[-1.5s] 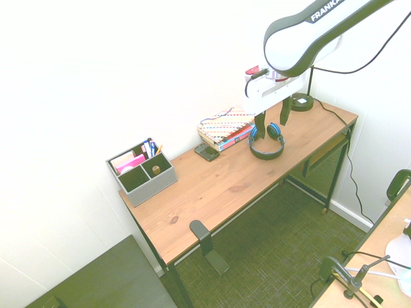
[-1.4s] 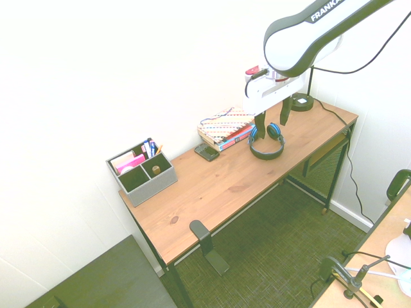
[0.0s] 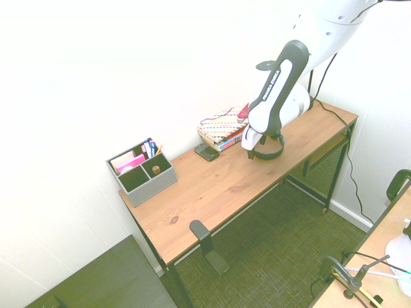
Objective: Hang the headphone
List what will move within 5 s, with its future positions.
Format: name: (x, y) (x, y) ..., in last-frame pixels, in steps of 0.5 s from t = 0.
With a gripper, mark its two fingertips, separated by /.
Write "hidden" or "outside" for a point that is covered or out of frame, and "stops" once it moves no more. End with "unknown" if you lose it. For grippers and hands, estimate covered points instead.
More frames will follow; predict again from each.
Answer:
black and blue headphones: (266, 141) (266, 141) (267, 141) (269, 140) (272, 135) (277, 126) (278, 152) (262, 209) (249, 260) (235, 267) (232, 264)
robot gripper: (251, 159)/(262, 144) (253, 162)/(264, 149) (256, 159)/(262, 153) (259, 156)/(262, 153) (258, 149)/(262, 146) (257, 139)/(261, 136) (249, 170)/(255, 166) (232, 227)/(238, 222) (219, 264)/(225, 261) (205, 272)/(211, 268) (204, 268)/(214, 262)

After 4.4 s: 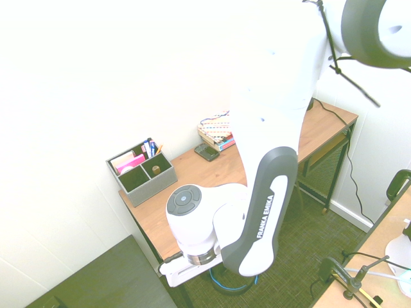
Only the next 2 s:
black and blue headphones: (235, 268) (234, 263) (223, 267) (224, 269) (225, 270)
robot gripper: (205, 273)/(211, 269) (204, 268)/(212, 263) (202, 271)/(225, 255) (203, 220)/(227, 204) (203, 189)/(227, 173)

